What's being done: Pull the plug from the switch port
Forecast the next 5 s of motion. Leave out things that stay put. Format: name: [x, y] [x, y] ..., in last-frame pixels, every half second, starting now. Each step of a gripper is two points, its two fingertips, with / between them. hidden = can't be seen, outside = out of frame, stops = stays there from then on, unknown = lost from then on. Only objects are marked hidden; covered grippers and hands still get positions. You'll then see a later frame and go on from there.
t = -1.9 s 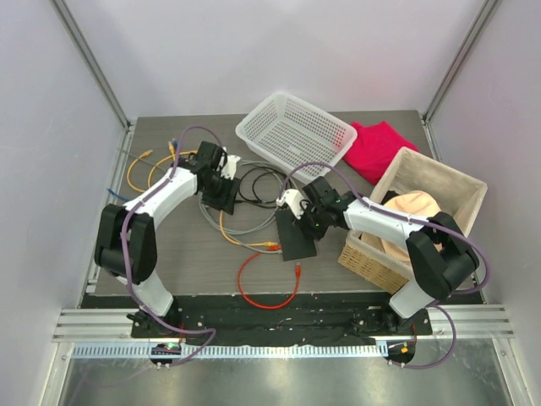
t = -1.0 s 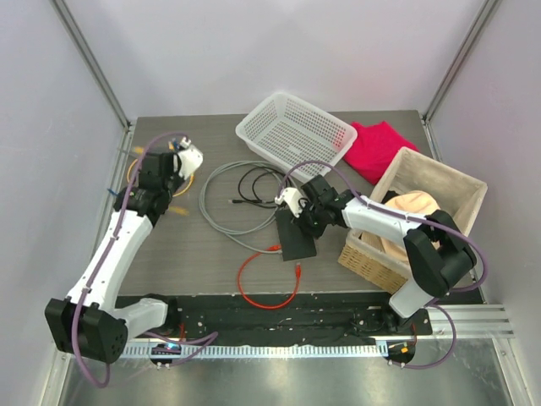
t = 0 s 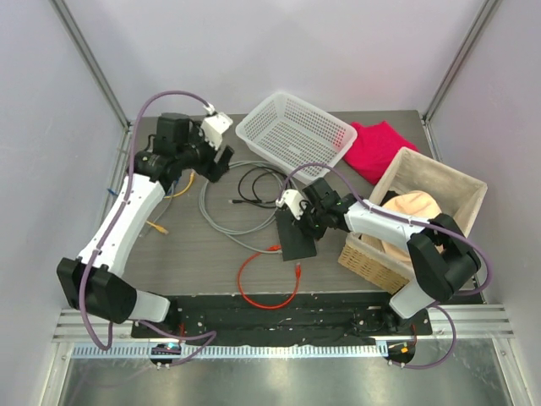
robot's left gripper: [212, 154]/[230, 169] [259, 232]/[265, 234] [273, 248]/[277, 250] [271, 245]/[275, 246] [273, 238]/[278, 239] [278, 245]/[282, 246] [280, 248]/[282, 248] [280, 248]/[281, 248] [280, 246]/[280, 246] stops
robot's right gripper: [306, 235]/[306, 235] [311, 236]/[311, 236] [324, 248]/[324, 248] [313, 231]/[313, 231] [307, 240]/[307, 240] [303, 239]/[303, 239] stops

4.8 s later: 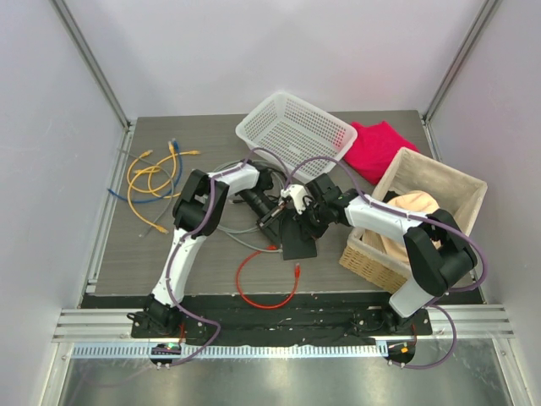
red network cable: [267, 278] [261, 265] [260, 263] [257, 264] [223, 269] [194, 222] [182, 202] stops
robot's left gripper: [279, 247]/[280, 248] [271, 209]/[275, 215] [216, 236]/[231, 246] [225, 243]/[236, 251] [197, 253]/[197, 253] [162, 196]/[162, 196] [152, 176]/[163, 181] [242, 179]/[252, 187] [265, 243]/[271, 248] [276, 250]/[281, 254] [279, 251]/[283, 253]
robot's right gripper: [303, 238]/[303, 238] [303, 238]/[303, 238] [304, 237]/[304, 237] [305, 237]/[305, 237] [307, 238]/[307, 238] [307, 238]/[307, 238] [310, 238]/[310, 238] stops

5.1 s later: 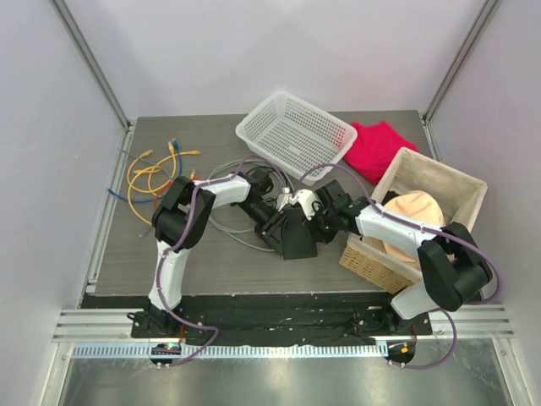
black network switch: [298, 234] [298, 234] [299, 233] [296, 234] [277, 239] [265, 231] [286, 236] [293, 239] [288, 239] stops
red network cable: [179, 203] [179, 203] [179, 204] [178, 204] [168, 202] [151, 199] stops
coiled grey network cable: [243, 202] [243, 202] [243, 202] [242, 202] [236, 202] [218, 198] [223, 207] [227, 211] stops
coiled black cable: [260, 187] [260, 187] [260, 187] [260, 187] [252, 185] [235, 180] [238, 188] stops
robot's left gripper: [279, 251]/[283, 253] [281, 253]/[281, 253] [281, 253]/[281, 254] [282, 253]/[283, 253] [248, 253]/[248, 254] [238, 241]/[238, 241] [273, 260]/[273, 260] [276, 256]/[277, 256] [268, 259]/[268, 259] [260, 257]/[265, 256] [264, 260]/[270, 259]
robot's right gripper: [314, 239]/[314, 239] [314, 239]/[314, 239] [314, 239]/[314, 239] [315, 239]/[315, 239] [319, 245]/[319, 245] [313, 238]/[313, 238] [294, 225]/[294, 225] [296, 249]/[296, 249] stops

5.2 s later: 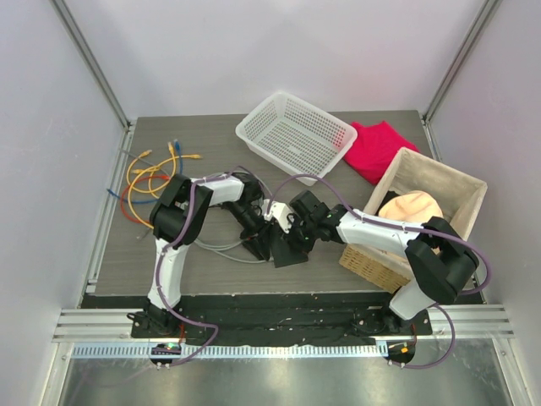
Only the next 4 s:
red network cable: [147, 200] [147, 200] [147, 200] [147, 200] [147, 200] [142, 197] [138, 194] stops
coiled grey network cable: [225, 214] [225, 214] [225, 214] [226, 214] [226, 214] [215, 205] [207, 198] stops
coiled black cable: [238, 191] [238, 191] [238, 191] [238, 191] [238, 191] [229, 190] [223, 188] stops
robot's left gripper: [264, 260]/[269, 260] [264, 258]/[274, 257] [271, 259]/[275, 258] [274, 260]/[274, 260] [271, 258]/[271, 258] [245, 257]/[245, 257] [205, 185]/[207, 187] [206, 125]/[231, 143] [180, 84]/[215, 98]
robot's right gripper: [293, 250]/[293, 250] [293, 250]/[293, 250] [292, 249]/[292, 249] [289, 247]/[289, 247] [291, 247]/[291, 247] [291, 246]/[291, 246] [295, 246]/[295, 246] [295, 163]/[301, 157] [306, 89]/[328, 81]

